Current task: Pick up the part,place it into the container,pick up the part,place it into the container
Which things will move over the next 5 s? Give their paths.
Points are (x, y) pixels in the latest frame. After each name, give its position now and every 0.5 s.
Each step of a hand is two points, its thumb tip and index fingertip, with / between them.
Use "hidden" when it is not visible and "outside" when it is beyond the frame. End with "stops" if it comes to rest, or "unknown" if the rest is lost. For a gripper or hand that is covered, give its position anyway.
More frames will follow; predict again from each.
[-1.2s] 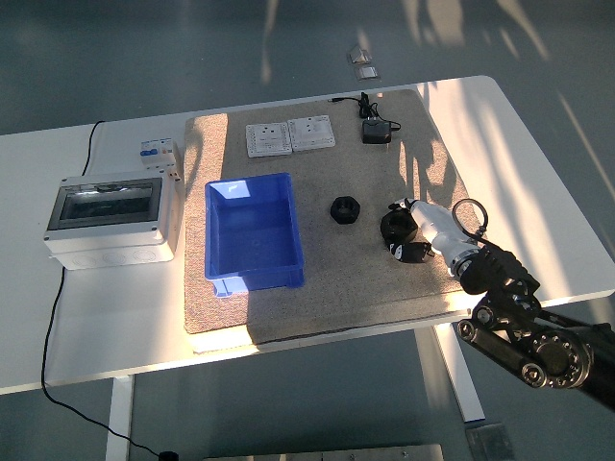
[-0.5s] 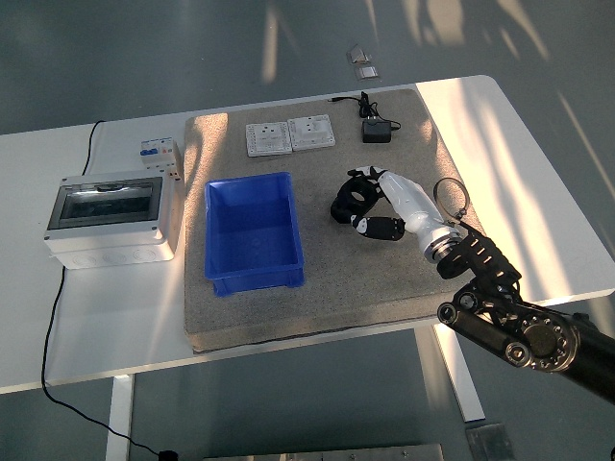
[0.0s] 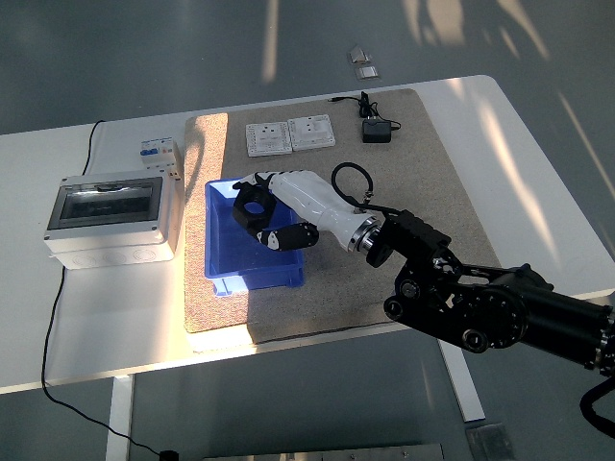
large black hex nut: (254, 208) (219, 243) (230, 231) (232, 207) stops
small black hex nut: hidden (345, 209) (345, 209) (345, 209) (345, 209) (345, 209) (342, 215) (338, 222) (336, 224) (332, 207) (299, 207)
white and black robot hand: (255, 232)/(234, 186) (220, 266)/(195, 226) (248, 246)/(224, 194) (302, 216)/(296, 163) (333, 221)/(344, 162) (330, 237)/(342, 178) (333, 236)/(337, 196) (333, 235)/(334, 211) (330, 234)/(336, 216) (329, 218)/(334, 203) (296, 219)/(300, 201)

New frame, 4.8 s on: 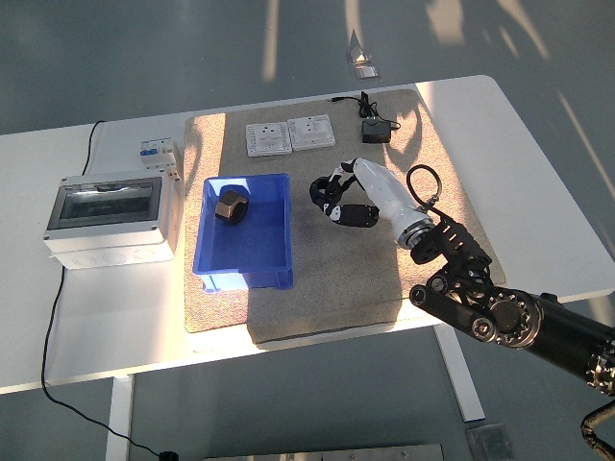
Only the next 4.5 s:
small black hex nut: (325, 191) (259, 231) (270, 258) stops
white and black robot hand: (322, 203)/(329, 187) (258, 244)/(258, 223) (258, 250)/(246, 197) (338, 188)/(349, 138) (457, 174)/(470, 160) (576, 152)/(585, 164) outside outside (613, 140)/(588, 162) (613, 130)/(583, 166)

